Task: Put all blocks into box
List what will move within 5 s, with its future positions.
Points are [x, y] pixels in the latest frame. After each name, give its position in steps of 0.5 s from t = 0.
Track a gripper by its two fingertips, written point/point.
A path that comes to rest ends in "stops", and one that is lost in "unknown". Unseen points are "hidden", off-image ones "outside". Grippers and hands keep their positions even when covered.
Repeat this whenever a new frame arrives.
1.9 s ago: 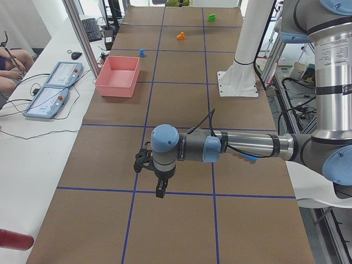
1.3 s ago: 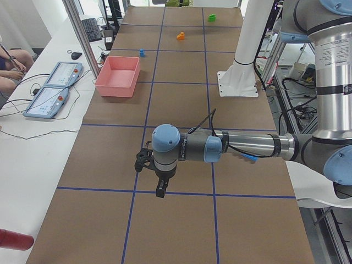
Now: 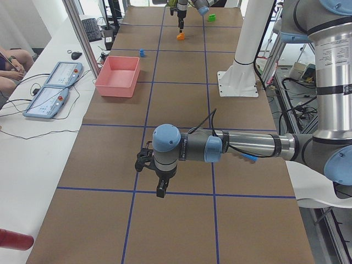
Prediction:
orange block: [180, 36] [180, 36] [179, 36] [176, 35] [164, 37] [145, 40] [133, 47] [125, 55] [127, 66] [130, 76] [130, 76]
robot's left gripper: [163, 194]/[169, 175] [163, 194]/[169, 175] [163, 194]/[169, 175] [163, 194]/[169, 175] [163, 194]/[169, 175] [163, 194]/[169, 174] [162, 194]/[168, 174] [162, 193]/[168, 174] [162, 193]/[168, 174] [158, 190]/[165, 171] [148, 174]/[155, 157]
robot's right gripper: [180, 33]/[179, 28] [181, 38]/[180, 33] [181, 38]/[180, 35] [179, 37]/[179, 35] [166, 36]/[165, 34] [148, 39]/[148, 37] [127, 47]/[128, 45] [123, 57]/[124, 54] [124, 59]/[125, 56] [122, 57]/[124, 50] [125, 48]/[128, 42]

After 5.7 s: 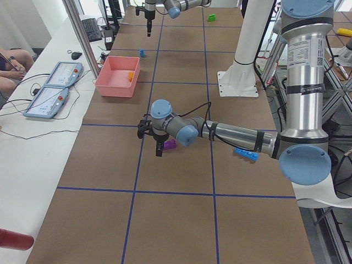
purple block: [168, 145] [168, 145] [168, 145] [167, 144] [164, 132] [158, 117] [138, 90] [119, 76] hidden hidden hidden
robot's left gripper: [159, 155]/[162, 140] [166, 150]/[166, 137] [170, 149]/[169, 136] [169, 147]/[169, 142] [168, 141]/[168, 136] [157, 113]/[157, 109] [140, 87]/[141, 83] [121, 77]/[121, 73] [112, 75]/[113, 72] [114, 76]/[116, 68] [120, 88]/[124, 77]
robot's right gripper: [148, 38]/[149, 32] [157, 34]/[156, 29] [158, 34]/[157, 29] [158, 34]/[157, 29] [158, 34]/[157, 29] [158, 34]/[157, 29] [158, 34]/[157, 29] [158, 34]/[157, 29] [158, 34]/[157, 29] [158, 35]/[157, 29] [154, 40]/[154, 34]

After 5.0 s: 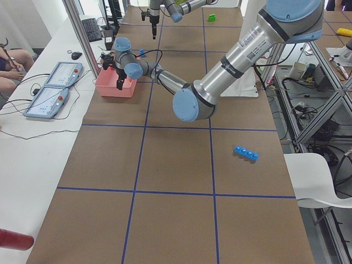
small blue block: [142, 53] [142, 53] [142, 53] [140, 52] [138, 52] [134, 58] [129, 65] [125, 72] stops
robot's left gripper: [120, 89]/[125, 78] [135, 120]/[143, 108] [139, 123]/[147, 111] [140, 123]/[148, 111] [140, 123]/[148, 112] [140, 123]/[148, 112] [139, 123]/[148, 112] [140, 123]/[148, 112] [147, 133]/[154, 121] [163, 142]/[170, 129] [181, 145]/[188, 132]
robot's right gripper: [154, 40]/[154, 34] [146, 49]/[146, 44] [142, 56]/[142, 49] [141, 58]/[141, 52] [136, 54]/[137, 51] [126, 48]/[127, 46] [119, 52]/[120, 50] [117, 53]/[120, 49] [118, 50]/[123, 44] [130, 39]/[133, 32] [152, 30]/[153, 23]

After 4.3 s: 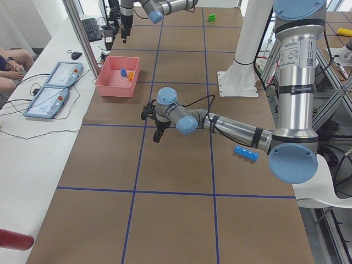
long blue block: [246, 153] [246, 153] [246, 153] [246, 153] [246, 153] [246, 153] [245, 151] [245, 147] [238, 138] [212, 112] [189, 92]
robot's left gripper: [157, 141]/[164, 128] [174, 144]/[181, 131] [191, 143]/[198, 131] [211, 147]/[220, 135] [226, 151]/[234, 140] [236, 154]/[243, 143] [237, 155]/[243, 145] [239, 152]/[241, 147] [231, 137]/[232, 132] [206, 113]/[207, 108] [183, 89]/[184, 84]
robot's right gripper: [124, 44]/[128, 38] [144, 33]/[145, 26] [165, 25]/[165, 19] [181, 19]/[180, 13] [189, 18]/[188, 13] [190, 19]/[188, 14] [190, 19]/[188, 14] [190, 19]/[188, 14] [187, 20]/[186, 15] [184, 21]/[183, 17] [183, 22]/[182, 17]

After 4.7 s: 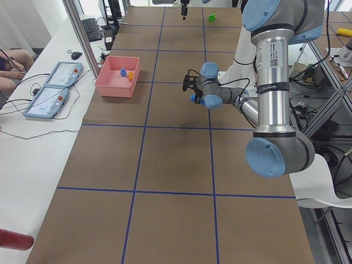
long blue block: [200, 101] [180, 84] [160, 70] [141, 65] [125, 62] [119, 67] [118, 71] [121, 75] [124, 79] hidden hidden
robot's left gripper: [195, 102]/[196, 97] [172, 81]/[173, 76] [152, 71]/[152, 66] [134, 64]/[134, 60] [120, 64]/[120, 60] [113, 71]/[113, 67] [114, 70]/[113, 64] [124, 70]/[124, 61] [130, 93]/[135, 83] [127, 137]/[139, 126] [132, 151]/[144, 139]
robot's right gripper: [184, 22]/[182, 17] [183, 22]/[182, 17] [183, 22]/[182, 17] [183, 22]/[182, 17] [183, 22]/[182, 17] [188, 17]/[186, 12] [196, 12]/[193, 8] [202, 12]/[200, 7] [207, 12]/[205, 8] [209, 14]/[206, 9] [211, 16]/[208, 12]

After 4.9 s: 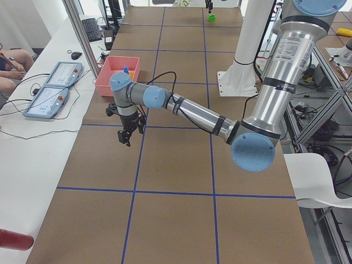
green block: [212, 18] [212, 18] [212, 18] [212, 18] [210, 17] [208, 17] [203, 16] [190, 15] [175, 17] [159, 24] [144, 37]
robot's left gripper: [130, 148]/[142, 136] [138, 168]/[150, 155] [140, 173]/[152, 159] [140, 173]/[152, 159] [140, 172]/[152, 158] [140, 171]/[151, 158] [143, 179]/[152, 164] [149, 189]/[156, 170] [157, 189]/[163, 170] stops
robot's right gripper: [210, 16]/[207, 11] [212, 18]/[209, 14] [212, 21]/[208, 17] [212, 22]/[209, 18] [211, 21]/[209, 19] [209, 21]/[208, 20] [203, 21]/[201, 19] [193, 19]/[191, 18] [175, 19]/[173, 17] [159, 25]/[159, 23] [141, 39]/[141, 36]

